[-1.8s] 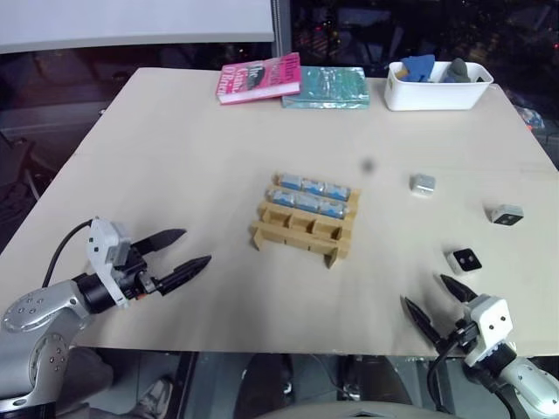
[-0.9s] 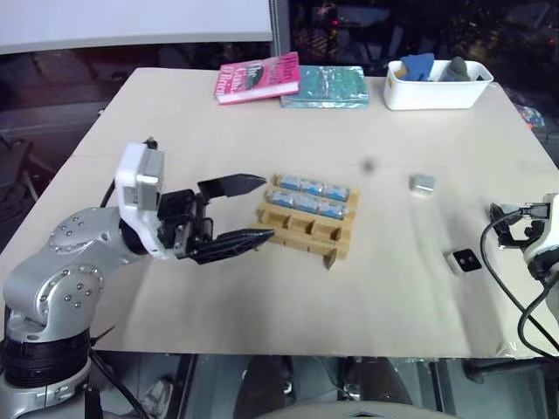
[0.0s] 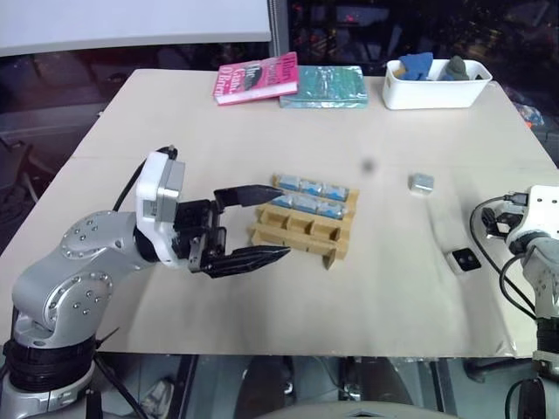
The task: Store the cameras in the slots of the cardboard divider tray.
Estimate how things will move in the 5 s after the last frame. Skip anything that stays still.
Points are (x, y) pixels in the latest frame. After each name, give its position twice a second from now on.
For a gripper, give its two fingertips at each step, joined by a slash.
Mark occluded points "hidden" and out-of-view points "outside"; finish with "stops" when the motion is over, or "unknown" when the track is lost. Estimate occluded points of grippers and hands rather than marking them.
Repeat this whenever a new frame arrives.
small silver camera: (507, 215) (505, 211) (429, 174) (390, 161) (375, 163) (374, 163) (336, 175) (335, 201) (338, 215) (335, 219) (334, 223)
left gripper: (285, 192)/(291, 249) (279, 180)/(293, 232) (309, 165)/(330, 212) (335, 157)/(355, 195) (356, 152)/(371, 181) (362, 161)/(372, 176) (325, 170)/(331, 182) (327, 192)/(331, 205) (331, 204)/(335, 219) (329, 208)/(332, 223) (327, 212)/(331, 227)
right gripper: (485, 209)/(521, 203) (490, 206)/(517, 205) (423, 167)/(438, 167) (386, 152)/(398, 154) (371, 155)/(384, 156) (371, 151)/(382, 159) (394, 227)/(424, 202) (406, 278)/(446, 239) (409, 286)/(449, 241) (409, 272)/(445, 223) (414, 257)/(446, 206)

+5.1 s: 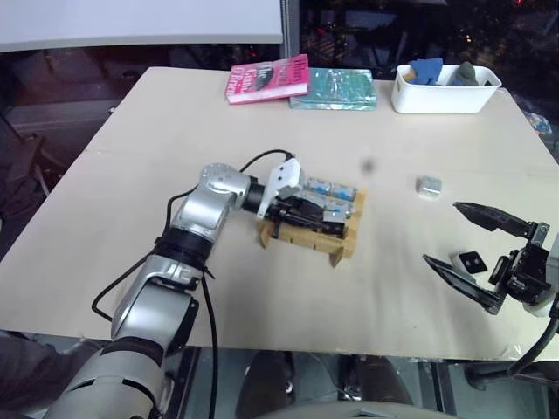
small silver camera: (465, 261) (465, 261) (465, 261) (465, 261) (451, 248) (413, 229) (387, 223) (375, 215) (327, 196) (304, 203) (303, 208)
left gripper: (328, 213)/(331, 228) (324, 206)/(324, 231) (336, 195)/(337, 233) (336, 205)/(338, 249) (335, 208)/(340, 245) (353, 208)/(365, 229) (370, 215)/(384, 225) (357, 210)/(368, 216) (315, 190)/(323, 198) (299, 192)/(303, 205) (300, 197)/(302, 212)
right gripper: (423, 254)/(453, 203) (438, 264)/(466, 214) (456, 271)/(494, 238) (459, 274)/(499, 256) (442, 261)/(473, 244) (403, 244)/(423, 218) (376, 239)/(394, 207) (378, 241)/(398, 207) (394, 265)/(423, 222) (411, 283)/(441, 237) (416, 292)/(447, 246)

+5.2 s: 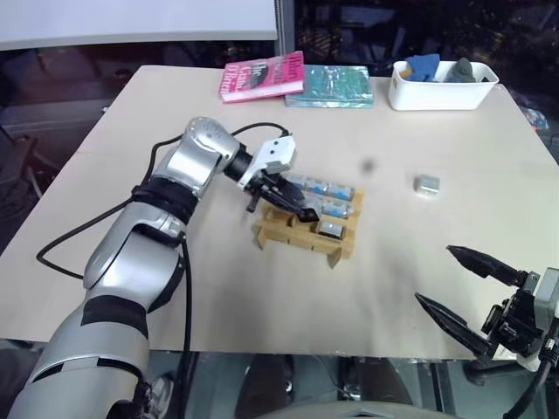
small silver camera: (307, 209) (306, 211) (306, 224) (307, 223) (308, 215) (310, 206) (307, 208) (306, 211) (306, 212) (307, 208) (307, 206)
cardboard divider tray: (307, 218) (307, 218) (307, 218) (307, 217) (311, 213) (315, 208) stops
left gripper: (306, 200)/(307, 215) (303, 201)/(307, 217) (308, 202)/(298, 232) (315, 198)/(304, 237) (315, 191)/(309, 224) (315, 183)/(313, 211) (312, 184)/(309, 202) (310, 202)/(306, 219) (309, 205)/(306, 221) (308, 199)/(306, 214) (307, 194)/(306, 210)

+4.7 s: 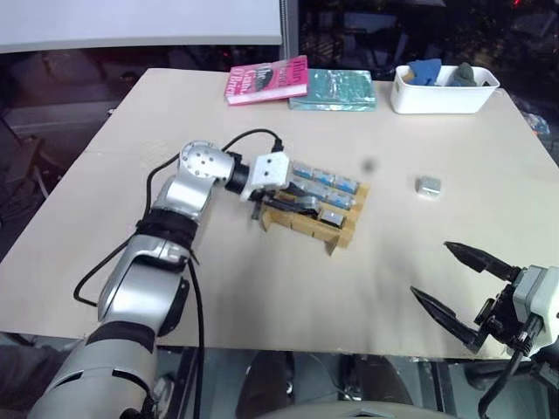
small silver camera: (424, 184) (424, 184) (424, 184) (424, 184) (424, 184) (424, 184) (424, 184) (399, 194) (372, 208) (368, 208) (369, 204)
left gripper: (307, 195)/(307, 209) (306, 194)/(306, 210) (306, 190)/(306, 208) (308, 172)/(313, 195) (309, 154)/(321, 182) (289, 175)/(307, 206) (277, 182)/(299, 219) (291, 176)/(313, 197) (343, 187)/(360, 199) (354, 188)/(368, 198) (352, 185)/(365, 193)
right gripper: (411, 286)/(444, 243) (411, 287)/(445, 245) (411, 280)/(446, 241) (411, 241)/(448, 216) (411, 202)/(450, 191) (406, 185)/(443, 182) (409, 184)/(437, 182) (387, 204)/(410, 185) (358, 223)/(378, 191) (354, 224)/(373, 190) (356, 220)/(375, 187)

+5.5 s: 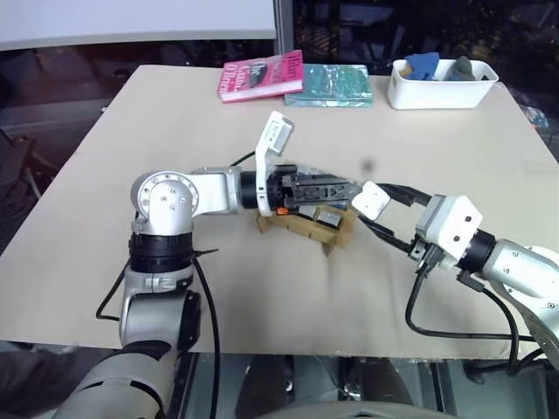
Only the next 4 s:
small silver camera: (370, 201) (366, 200) (357, 194) (296, 155) (266, 180) (274, 190) (279, 197) (279, 197) (284, 201)
left gripper: (351, 182)/(362, 189) (354, 185)/(364, 191) (348, 180)/(356, 186) (289, 145)/(298, 150) (263, 168)/(266, 180) (274, 178)/(274, 191) (282, 187)/(279, 201) (282, 187)/(279, 201) (287, 176)/(279, 205)
right gripper: (358, 216)/(376, 184) (352, 219)/(372, 179) (344, 227)/(370, 172) (397, 258)/(435, 218) (408, 278)/(450, 234) (396, 283)/(437, 236) (380, 278)/(417, 230) (377, 249)/(406, 203) (376, 249)/(405, 204)

